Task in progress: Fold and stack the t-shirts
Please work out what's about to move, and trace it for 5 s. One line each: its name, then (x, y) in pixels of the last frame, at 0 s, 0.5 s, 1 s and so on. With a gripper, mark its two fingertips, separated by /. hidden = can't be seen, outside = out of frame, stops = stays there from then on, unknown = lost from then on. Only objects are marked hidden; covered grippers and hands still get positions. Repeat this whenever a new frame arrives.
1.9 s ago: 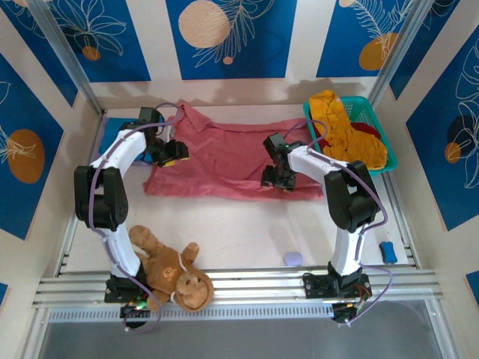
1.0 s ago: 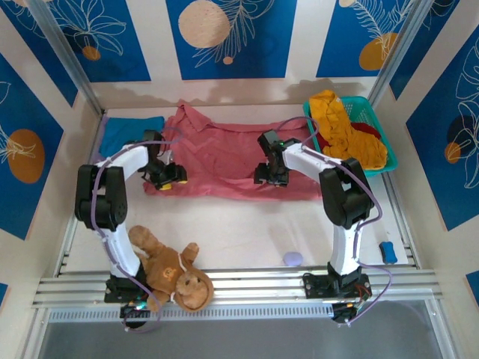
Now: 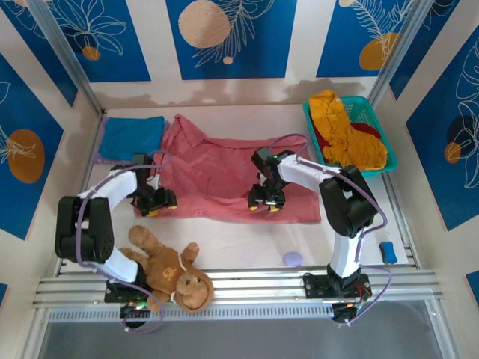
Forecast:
robot's left gripper: (158, 213)/(173, 207) (167, 199)/(182, 194) (172, 210)/(188, 204) (165, 186)/(182, 181) (180, 149)/(193, 144) (183, 132)/(190, 129) (183, 131)/(189, 127) (185, 126)/(189, 124) (185, 125)/(189, 122) (187, 122)/(187, 122) (186, 121)/(186, 121)
robot's right gripper: (254, 208)/(270, 209) (247, 203)/(262, 205) (254, 208)/(269, 211) (254, 197)/(269, 198) (266, 172)/(281, 175) (271, 158)/(285, 162) (277, 158)/(291, 162) (275, 158)/(289, 162) (274, 159)/(287, 163) (274, 159)/(287, 163) (277, 154)/(290, 157)

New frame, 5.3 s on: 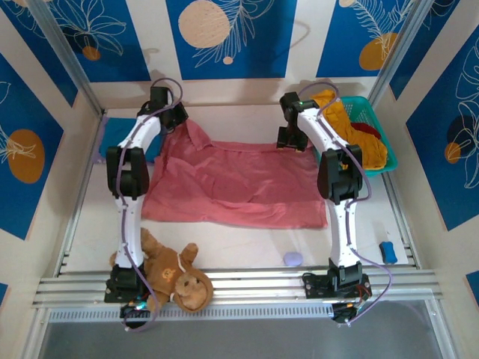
pink t-shirt: (230, 180) (230, 180) (230, 180) (230, 180) (230, 180) (230, 180) (230, 181) (230, 183) (230, 186) (230, 189) (231, 191)
robot's left gripper: (186, 117)/(186, 117) (185, 115)/(185, 115) (185, 116)/(185, 116) (185, 119)/(185, 119) (184, 117)/(184, 117) (181, 119)/(181, 119) (177, 120)/(177, 120) (176, 129)/(176, 129) (175, 135)/(175, 135) (171, 141)/(171, 141) (169, 150)/(170, 150)
robot's right gripper: (283, 148)/(296, 150) (289, 142)/(298, 142) (291, 140)/(299, 138) (291, 144)/(296, 143) (292, 144)/(293, 144) (294, 148)/(295, 148) (295, 152)/(296, 152) (297, 159)/(298, 159) (300, 163)/(301, 163) (305, 171)/(305, 171) (308, 174)/(308, 173)

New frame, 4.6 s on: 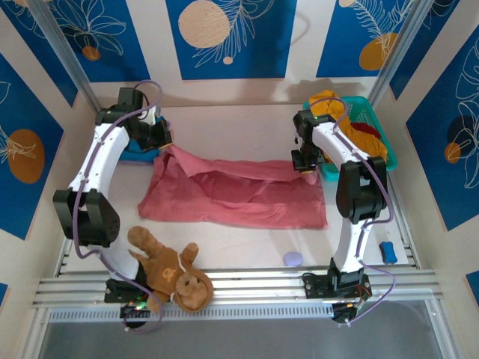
robot's left gripper: (170, 142)/(170, 142) (169, 154)/(169, 154) (167, 169)/(168, 169) (168, 171)/(168, 171) (168, 172)/(168, 172) (168, 173)/(168, 173) (168, 173)/(168, 173) (170, 188)/(170, 188) (174, 175)/(174, 175) (180, 172)/(180, 172) (178, 167)/(178, 167)
robot's right gripper: (305, 172)/(306, 172) (306, 175)/(306, 175) (294, 183)/(306, 184) (301, 200)/(309, 202) (300, 197)/(307, 199) (305, 195)/(305, 195) (317, 190)/(318, 190) (312, 194)/(322, 194) (252, 183)/(261, 181) (196, 198)/(201, 196) (186, 196)/(194, 193)

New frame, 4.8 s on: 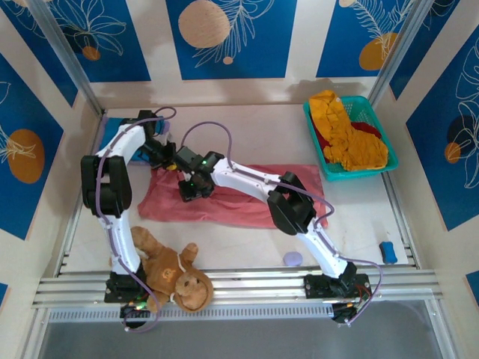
pink t-shirt: (232, 193) (232, 193) (232, 193) (232, 193) (232, 193) (232, 193) (232, 192) (232, 192) (235, 191) (238, 187) (242, 183)
robot's left gripper: (178, 167)/(178, 167) (178, 167)/(178, 167) (178, 171)/(178, 171) (178, 174)/(178, 174) (173, 176)/(173, 176) (168, 197)/(168, 197) (159, 211)/(168, 207) (165, 198)/(175, 194) (177, 192)/(187, 189) (189, 161)/(198, 158) (193, 147)/(204, 143)
robot's right gripper: (187, 198)/(194, 195) (189, 195)/(197, 192) (192, 197)/(197, 195) (196, 196)/(196, 196) (199, 194)/(200, 194) (206, 204)/(206, 204) (206, 208)/(210, 207) (224, 195)/(229, 195) (253, 191)/(257, 192) (267, 184)/(272, 185) (265, 202)/(269, 202)

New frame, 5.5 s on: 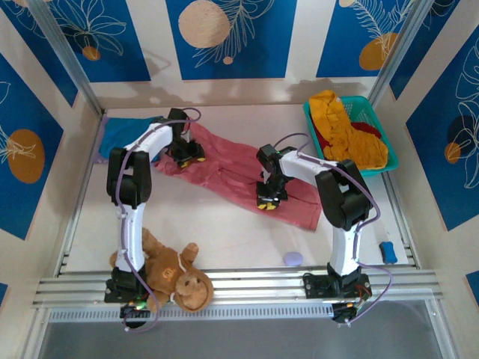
pink t-shirt: (245, 178) (245, 180) (245, 182) (246, 183) (249, 184) (247, 183) (244, 182) (244, 182) (239, 182) (233, 183) (233, 183)
robot's left gripper: (192, 165)/(203, 161) (206, 151)/(216, 147) (209, 144)/(219, 140) (204, 135)/(215, 130) (214, 156)/(225, 152) (216, 150)/(227, 146) (216, 144)/(227, 139) (218, 141)/(230, 136) (217, 147)/(228, 143) (214, 145)/(226, 141) (197, 173)/(210, 170)
robot's right gripper: (262, 207)/(266, 208) (260, 211)/(264, 212) (239, 208)/(244, 209) (232, 208)/(242, 210) (246, 212)/(258, 214) (231, 214)/(242, 217) (218, 205)/(229, 208) (244, 207)/(253, 211) (234, 216)/(243, 221) (236, 202)/(247, 207) (264, 223)/(275, 228)

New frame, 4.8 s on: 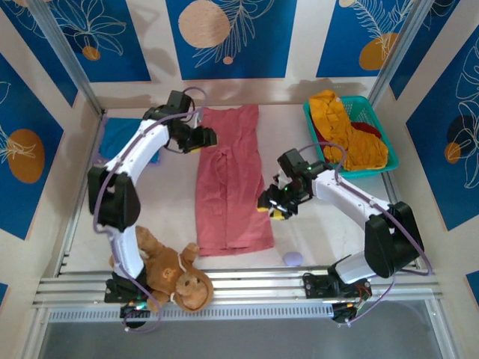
pink t-shirt: (233, 183) (233, 183) (233, 183) (233, 183) (233, 183) (233, 183) (233, 183) (232, 181) (231, 166) (230, 157) (229, 153)
robot's left gripper: (202, 149)/(216, 145) (194, 201)/(207, 199) (194, 233)/(205, 233) (199, 236)/(208, 235) (200, 241)/(209, 240) (193, 240)/(202, 240) (198, 243)/(204, 243) (205, 240)/(205, 240) (212, 208)/(212, 208) (204, 179)/(204, 179) (199, 164)/(199, 164)
robot's right gripper: (259, 210)/(270, 215) (265, 229)/(276, 234) (266, 237)/(277, 242) (267, 239)/(277, 243) (266, 238)/(275, 241) (266, 239)/(275, 242) (268, 240)/(274, 243) (268, 239)/(269, 239) (262, 204)/(262, 204) (261, 175)/(261, 175) (259, 153)/(260, 153)

